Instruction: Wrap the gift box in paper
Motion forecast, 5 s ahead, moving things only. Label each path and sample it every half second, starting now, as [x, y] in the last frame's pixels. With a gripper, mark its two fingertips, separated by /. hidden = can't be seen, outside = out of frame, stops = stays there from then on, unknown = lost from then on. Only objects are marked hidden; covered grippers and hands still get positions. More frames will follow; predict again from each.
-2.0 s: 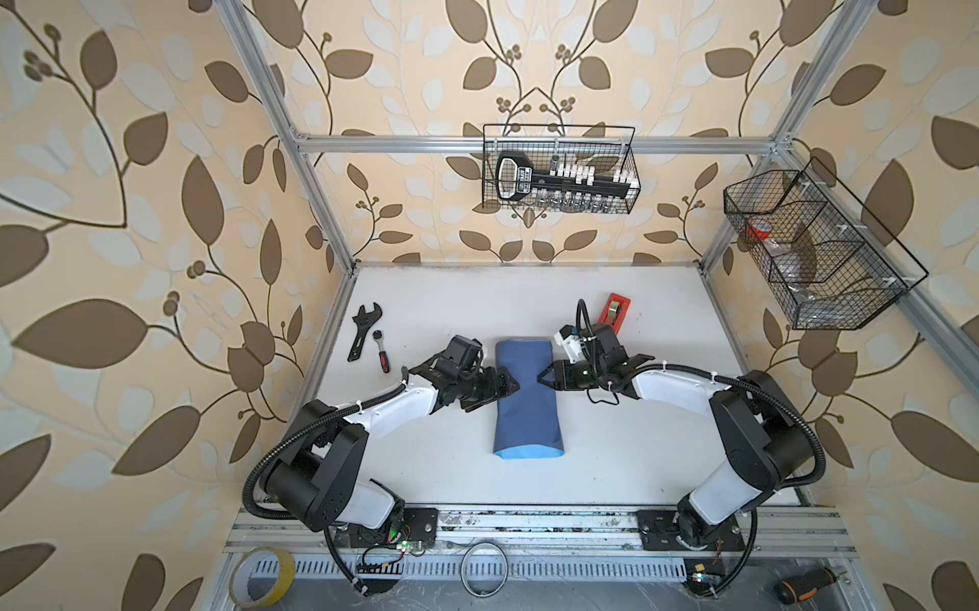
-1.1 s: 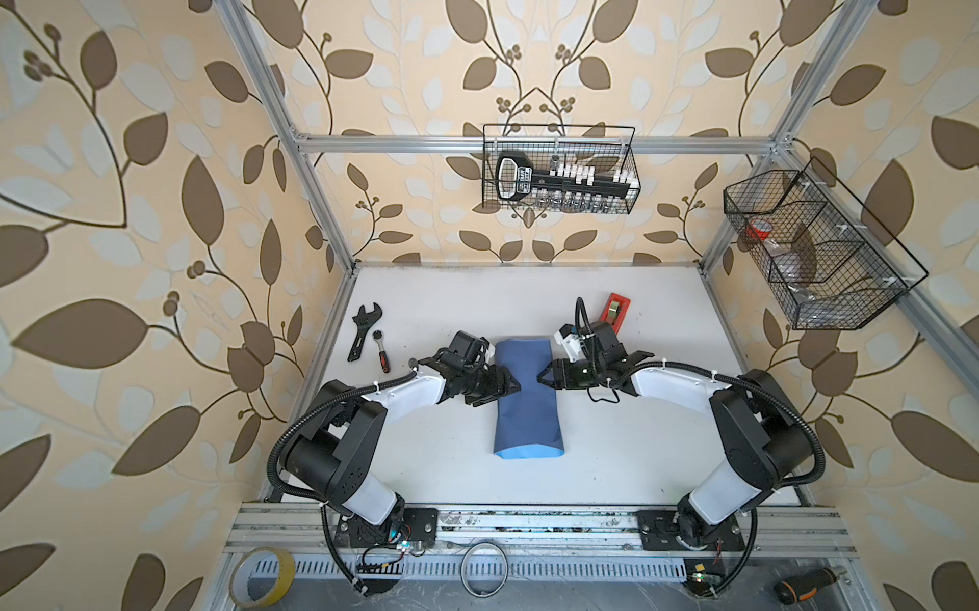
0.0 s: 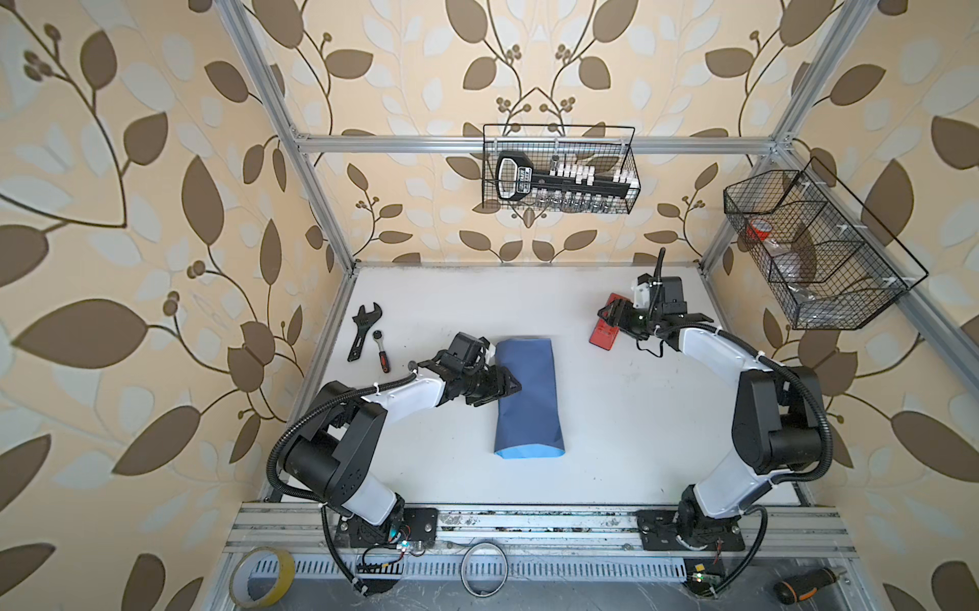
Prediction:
right gripper: [598, 315]/[604, 307] [601, 321]/[610, 310] [603, 321]/[610, 312] [603, 321]/[610, 313] [604, 321]/[610, 314] [605, 322]/[610, 316] [603, 321]/[606, 318] [601, 319]/[604, 316] [601, 318]/[604, 315] [598, 328]/[601, 325] [595, 339]/[598, 336]

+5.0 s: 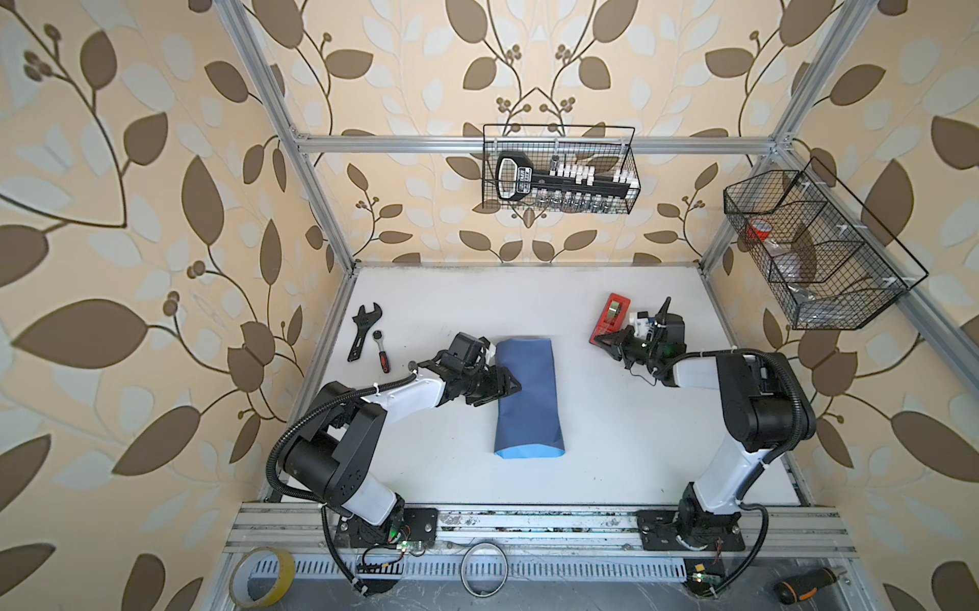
right gripper: [595, 339]/[598, 336] [598, 345]/[601, 342] [587, 351]/[590, 348] [572, 352]/[575, 349] [560, 362]/[563, 359] [555, 367]/[558, 364] stops

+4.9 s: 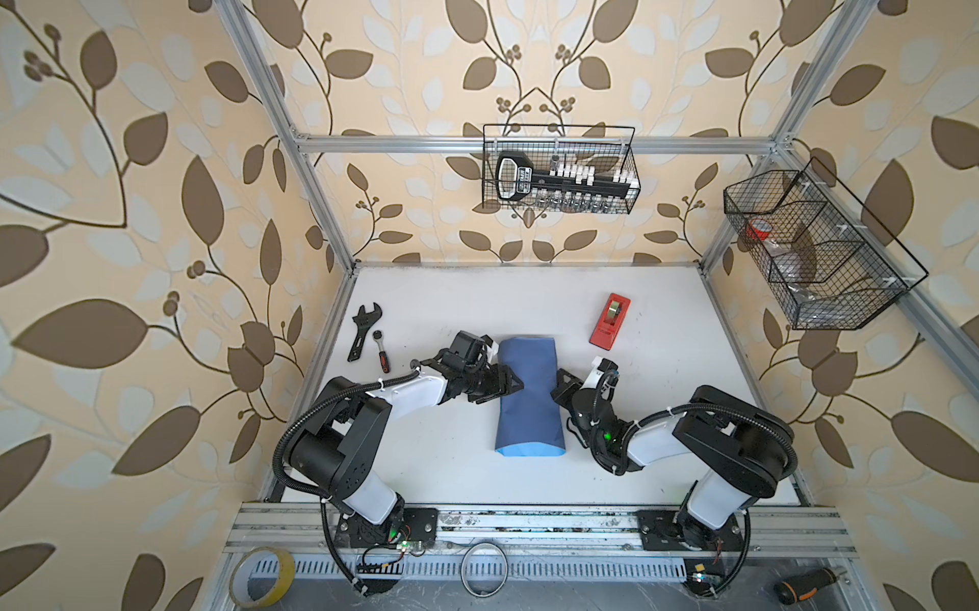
right gripper: [557, 371]/[560, 368] [557, 370]/[560, 367] [558, 374]/[563, 367] [563, 373]/[568, 365] [580, 371]/[583, 367] [570, 375]/[573, 370] [560, 378]/[563, 374] [552, 379]/[555, 375] stops

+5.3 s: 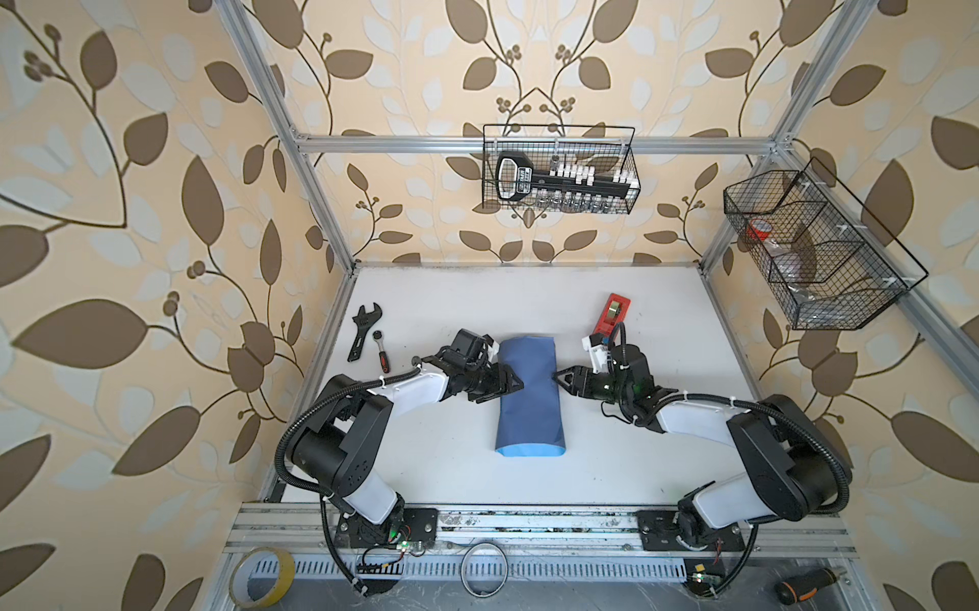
left gripper: [523, 386]/[519, 382] [523, 386]/[519, 382] [524, 385]/[519, 380] [522, 371]/[517, 367] [522, 372]/[517, 367] [522, 387]/[518, 382] [521, 403]/[517, 398] [519, 420]/[516, 414] stops
right gripper: [554, 377]/[557, 373] [544, 377]/[547, 374] [548, 371]/[551, 368] [547, 378]/[550, 375] [538, 379]/[541, 376] [535, 383]/[539, 379] [538, 394]/[541, 390] [541, 406]/[544, 401] [542, 411]/[545, 407] [547, 413]/[549, 408] [551, 414]/[553, 409]

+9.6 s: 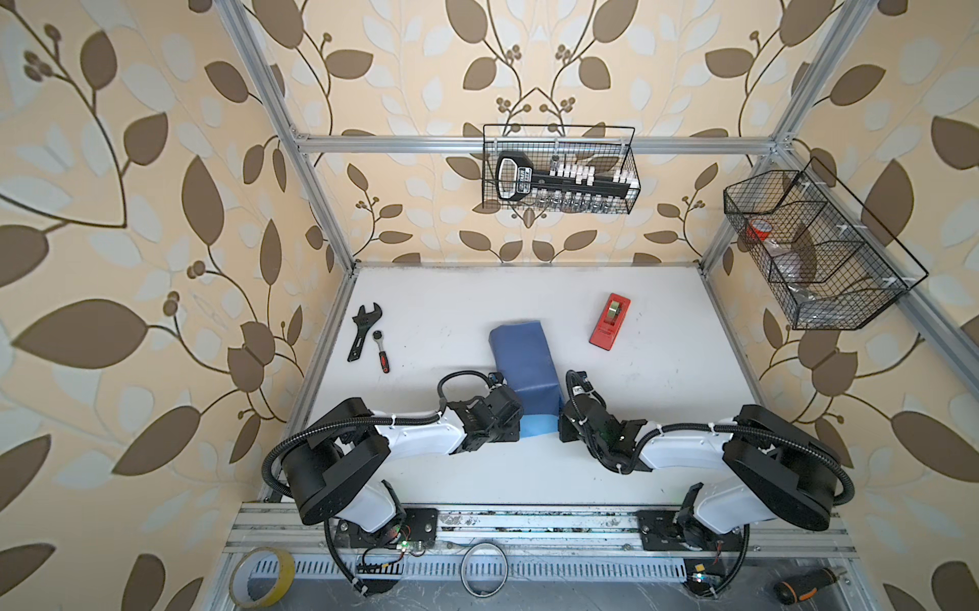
left gripper: [520, 428]/[519, 420] [520, 428]/[519, 420] [520, 428]/[519, 420] [520, 428]/[519, 420] [520, 428]/[519, 420] [520, 427]/[519, 419] [520, 426]/[519, 419] [520, 426]/[519, 419] [519, 415]/[517, 407] [517, 396]/[514, 388] [514, 377]/[511, 369]
right gripper: [558, 422]/[560, 415] [560, 420]/[562, 414] [561, 418]/[563, 412] [561, 418]/[563, 414] [558, 416]/[561, 411] [557, 412]/[558, 406] [556, 412]/[557, 405] [558, 415]/[560, 409] [563, 414]/[565, 409] [569, 409]/[571, 405] [574, 404]/[577, 400]

